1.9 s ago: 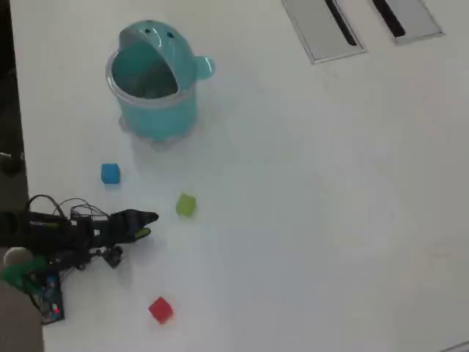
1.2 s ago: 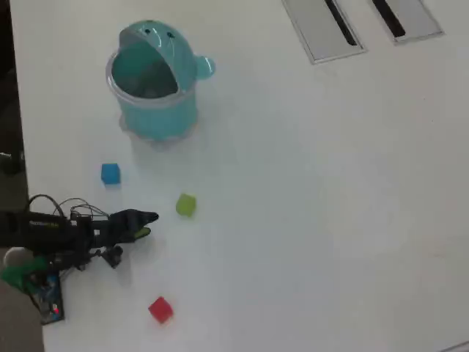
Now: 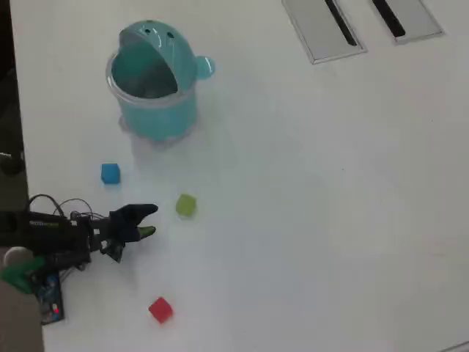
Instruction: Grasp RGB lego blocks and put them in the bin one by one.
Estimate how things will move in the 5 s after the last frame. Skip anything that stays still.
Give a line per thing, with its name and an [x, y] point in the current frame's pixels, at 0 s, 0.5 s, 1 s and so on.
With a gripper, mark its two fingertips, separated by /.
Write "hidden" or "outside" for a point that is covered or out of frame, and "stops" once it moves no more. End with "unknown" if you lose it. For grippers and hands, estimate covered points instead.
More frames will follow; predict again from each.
gripper: [157, 214]/[154, 226] [157, 206]/[159, 222] [160, 215]/[161, 231] [162, 229]/[158, 246] [158, 252]/[150, 269] [152, 269]/[140, 285] [140, 292]/[127, 305] [146, 322]/[131, 334] [152, 303]/[139, 316] [152, 291]/[141, 304] [163, 302]/[153, 314]

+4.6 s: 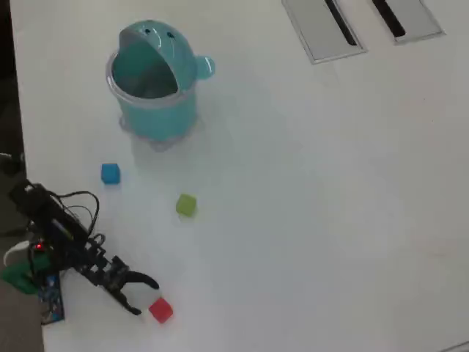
red block: [160, 310] [160, 311] [163, 314] [164, 298] [163, 269] [162, 244] [161, 225] [153, 196] [137, 156] [123, 122] [129, 107]
gripper: [155, 294]/[145, 307] [166, 304]/[156, 317] [170, 315]/[164, 322] [176, 306]/[171, 315] [174, 259]/[170, 268] [173, 241]/[170, 250] [172, 227]/[171, 235] [165, 197]/[167, 205] [138, 143]/[144, 149] [124, 114]/[132, 118] [122, 78]/[131, 82]

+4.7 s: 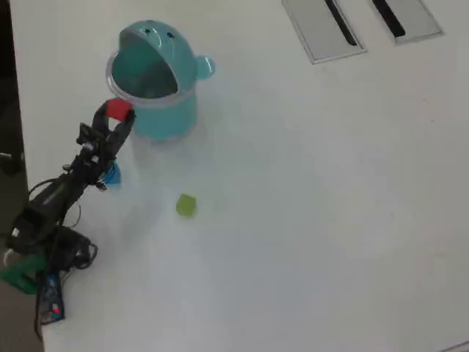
red block: [118, 109] [136, 106] [154, 102] [168, 100] stops
green block: [186, 205] [186, 205] [186, 205] [186, 205] [186, 205] [186, 205] [186, 205] [188, 206] [192, 203] [194, 182] [178, 140]
gripper: [121, 104]/[129, 108] [127, 71]/[135, 74] [126, 66]/[140, 70] [118, 78]/[131, 87] [147, 130]/[158, 138] [159, 173]/[167, 182] [177, 195]/[187, 201] [182, 199]/[192, 204] [188, 210]/[194, 214] [194, 182]/[199, 187] [186, 139]/[191, 146]

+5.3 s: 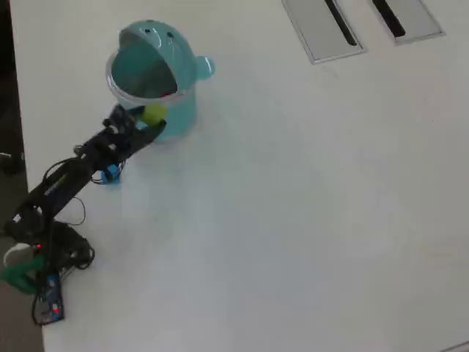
green block: [154, 114] [125, 67] hidden hidden hidden hidden hidden hidden hidden hidden hidden
gripper: [158, 113]/[165, 119] [124, 68]/[133, 71] [134, 61]/[143, 64] [128, 69]/[142, 71] [122, 97]/[136, 100] [112, 135]/[126, 137] [103, 158]/[116, 159] [95, 173]/[108, 173] [99, 175]/[112, 174] [106, 175]/[113, 174] [103, 138]/[111, 139]

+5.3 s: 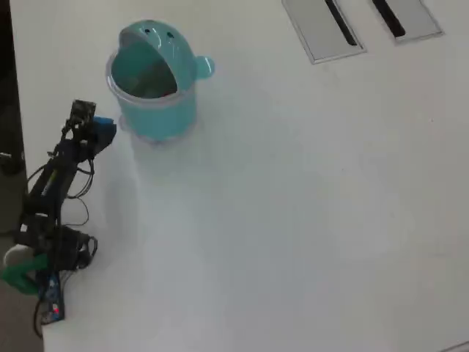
blue block: [103, 126] [96, 89] hidden hidden hidden hidden hidden hidden hidden hidden hidden
gripper: [100, 122]/[108, 124] [94, 86]/[103, 88] [130, 55]/[138, 58] [136, 58]/[150, 62] [133, 64]/[147, 68] [135, 74]/[149, 82] [148, 82]/[162, 96] [155, 96]/[167, 112] [165, 116]/[174, 131] [166, 135]/[174, 147] [168, 161]/[173, 171]

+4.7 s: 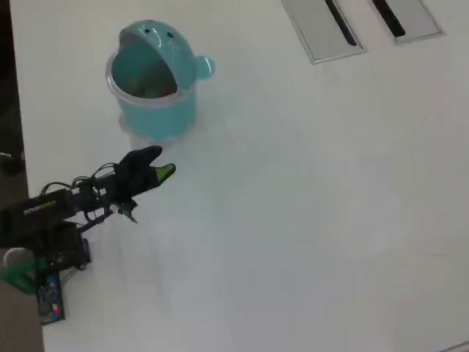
gripper: [168, 149]/[174, 160] [168, 166]/[173, 176] [165, 180]/[168, 189] [158, 192]/[161, 200] [154, 198]/[157, 206] [158, 207]/[157, 216] [157, 218]/[151, 227] [157, 223]/[150, 231] stops

